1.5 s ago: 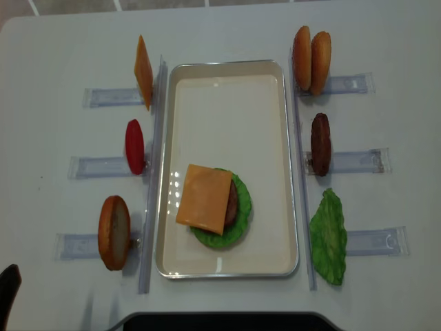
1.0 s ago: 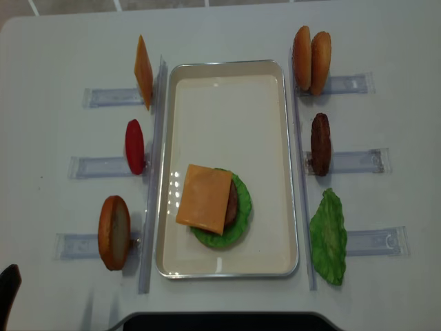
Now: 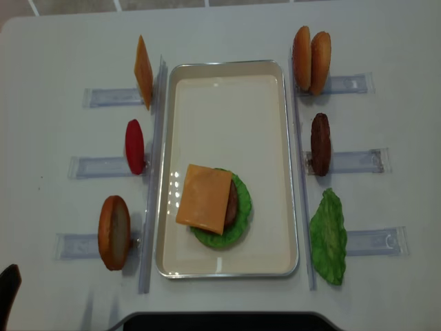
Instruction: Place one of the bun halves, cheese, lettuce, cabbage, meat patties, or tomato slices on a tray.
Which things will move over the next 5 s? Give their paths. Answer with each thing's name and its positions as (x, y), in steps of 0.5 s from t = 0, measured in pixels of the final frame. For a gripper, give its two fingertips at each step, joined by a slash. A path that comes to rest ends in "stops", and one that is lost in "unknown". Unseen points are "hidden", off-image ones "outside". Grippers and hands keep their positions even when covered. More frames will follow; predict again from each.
sesame top bun half: (302, 58) (302, 58) (302, 58) (302, 58) (302, 58) (302, 58) (302, 58) (302, 58) (303, 59) (303, 59) (311, 35)
left gripper: (15, 265)/(18, 279) (15, 265)/(18, 279) (15, 265)/(18, 279) (15, 265)/(18, 279) (15, 265)/(18, 279) (15, 265)/(18, 279) (15, 264)/(17, 279) (12, 264)/(15, 278) (9, 264)/(12, 278) (6, 263)/(9, 278) (3, 263)/(7, 278)
right gripper: outside outside (423, 23)/(440, 15) (390, 16)/(412, 11) (317, 16)/(345, 11) (287, 30)/(318, 26) (288, 44)/(318, 42) (291, 50)/(317, 48) (293, 54)/(316, 51) (296, 57)/(315, 54) (304, 33)/(322, 29)

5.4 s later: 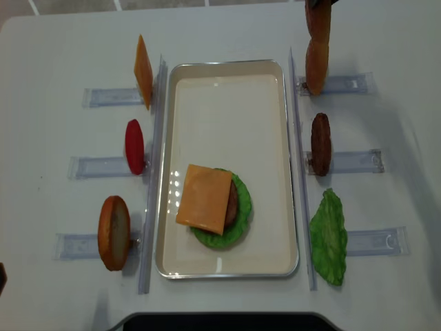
sesame top bun half: (318, 11) (339, 2) (405, 87) (436, 159) (348, 189) (276, 202) (218, 208) (197, 201) (198, 193) (201, 194) (205, 196)
right gripper: (312, 8)/(329, 3) outside (409, 95)/(420, 99) outside (316, 191)/(324, 195) (276, 195)/(285, 199) (218, 200)/(228, 204) (196, 192)/(207, 197) (196, 185)/(207, 190) (199, 188)/(210, 192) (202, 191)/(214, 194)

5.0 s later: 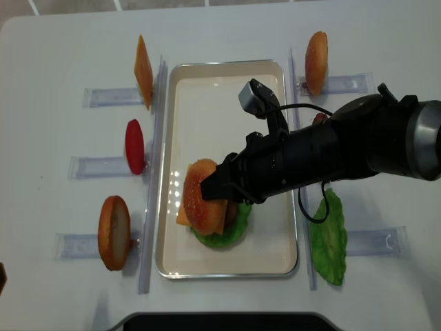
right gripper: (202, 191)/(213, 194) (200, 189)/(223, 194) (208, 175)/(234, 187) (230, 158)/(255, 174) (333, 123)/(351, 142) (429, 85)/(438, 113) outside outside outside outside outside

